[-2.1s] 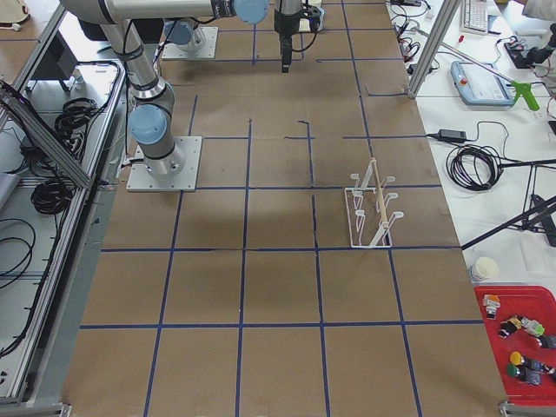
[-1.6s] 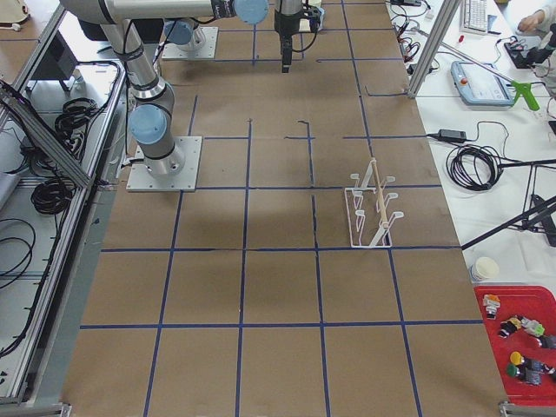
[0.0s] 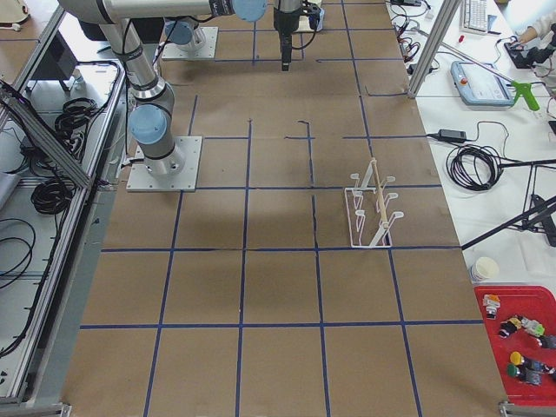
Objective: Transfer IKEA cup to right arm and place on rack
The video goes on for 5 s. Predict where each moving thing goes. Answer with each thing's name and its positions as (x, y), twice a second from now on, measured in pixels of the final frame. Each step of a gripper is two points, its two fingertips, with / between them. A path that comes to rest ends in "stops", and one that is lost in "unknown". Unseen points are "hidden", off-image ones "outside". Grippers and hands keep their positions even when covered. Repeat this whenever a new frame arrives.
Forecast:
robot's left gripper: outside outside outside outside outside/(318, 5) (317, 8)/(317, 17) (317, 14)/(317, 23) (315, 15)/(316, 24) (315, 17)/(316, 25) (316, 21)/(316, 22) (317, 15)/(317, 15)

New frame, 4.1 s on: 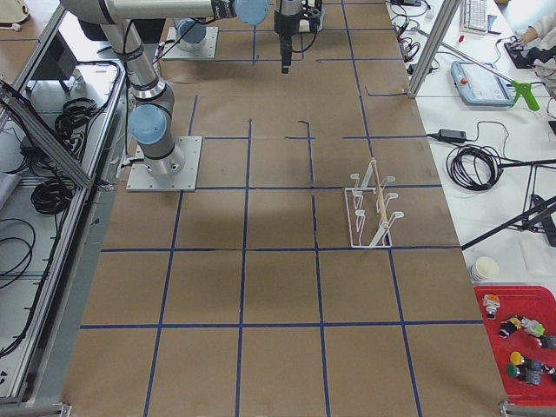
light blue cup: (316, 19) (316, 14) (316, 9) (315, 3) hidden hidden (336, 1) (342, 7) (344, 11) (340, 14) (336, 17)
robot's left gripper: (315, 19)/(316, 24) (316, 20)/(316, 21) (317, 13)/(317, 13) outside outside outside outside (339, 5)/(339, 5) (340, 14)/(340, 14) (334, 15)/(334, 15) (322, 18)/(322, 18)
robot's right gripper: (284, 56)/(285, 73) (285, 57)/(286, 74) (285, 57)/(286, 74) (285, 57)/(287, 73) (285, 57)/(286, 74) (285, 59)/(286, 75) (284, 58)/(285, 75) (285, 59)/(286, 76) (285, 59)/(286, 76) (290, 58)/(291, 74) (306, 59)/(308, 76)

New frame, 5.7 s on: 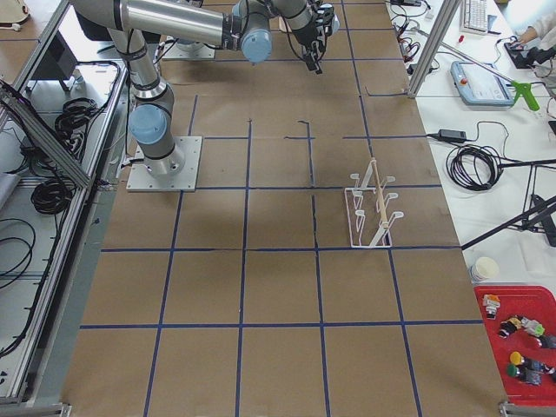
robot's right gripper: (323, 53)/(320, 73) (332, 32)/(322, 56) (341, 24)/(329, 49) (337, 42)/(324, 62) (336, 37)/(323, 57) (336, 25)/(324, 46) (336, 26)/(325, 47) (333, 26)/(322, 46) stops

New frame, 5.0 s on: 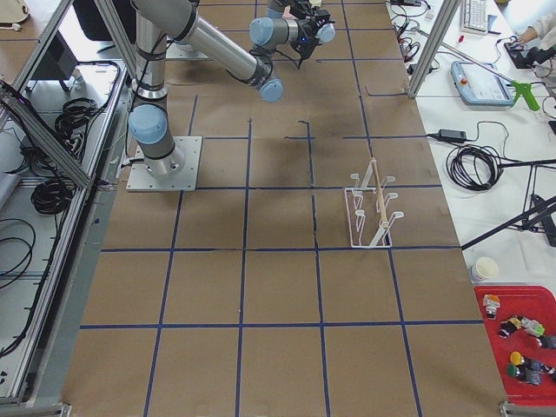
light blue cup: (326, 31) (327, 30) (328, 29) (329, 28) (335, 38) (345, 55) (357, 75) (372, 102) (387, 129) (399, 147) (406, 159)
robot's left gripper: (314, 27)/(314, 27) (314, 26)/(314, 26) (319, 25)/(313, 24) (327, 14)/(309, 12) outside outside (341, 1)/(340, 1) (327, 0)/(330, 7) outside/(312, 3) outside/(305, 0) outside
robot's right gripper: (334, 23)/(322, 43) (334, 25)/(325, 40) (336, 21)/(327, 35) (336, 20)/(328, 34) (338, 22)/(330, 37) (349, 38)/(346, 56) (357, 70)/(360, 87) (367, 106)/(373, 121) (391, 120)/(398, 135) (405, 136)/(411, 152) (413, 149)/(418, 166)

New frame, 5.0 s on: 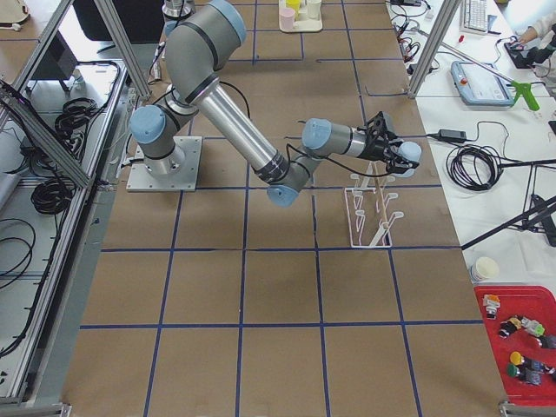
light blue cup: (407, 159) (402, 163) (397, 167) (394, 173) (390, 178) (386, 184) stops
robot's left gripper: outside outside outside outside outside outside outside outside outside outside/(289, 9) (290, 12)/(290, 21)
robot's right gripper: (413, 148)/(418, 165) (408, 153)/(414, 170) (403, 157)/(408, 174) (399, 160)/(404, 177) (398, 162)/(402, 180) (396, 158)/(401, 181) (401, 152)/(407, 175) (408, 132)/(416, 155) (408, 81)/(421, 101) (403, 50)/(413, 73) (395, 28)/(398, 56)

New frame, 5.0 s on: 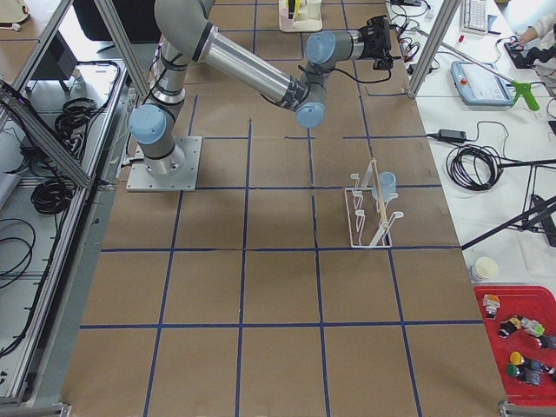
pink cup: (287, 19) (287, 19) (287, 19) (287, 18) (287, 16) hidden hidden hidden hidden hidden (341, 3)
robot's left gripper: (290, 12)/(290, 21) (288, 18)/(288, 27) (287, 18)/(287, 27) (286, 20)/(286, 27) (286, 23)/(286, 24) (289, 16)/(289, 17) outside outside outside (333, 2)/(333, 2) (340, 9)/(340, 9)
robot's right gripper: (396, 30)/(400, 58) (375, 6)/(378, 33) (371, 4)/(372, 31) (370, 3)/(368, 30) (371, 6)/(365, 31) (371, 7)/(363, 32) (371, 7)/(364, 32) (372, 6)/(365, 31) (373, 6)/(366, 31) (375, 5)/(368, 30) (371, 9)/(364, 33)

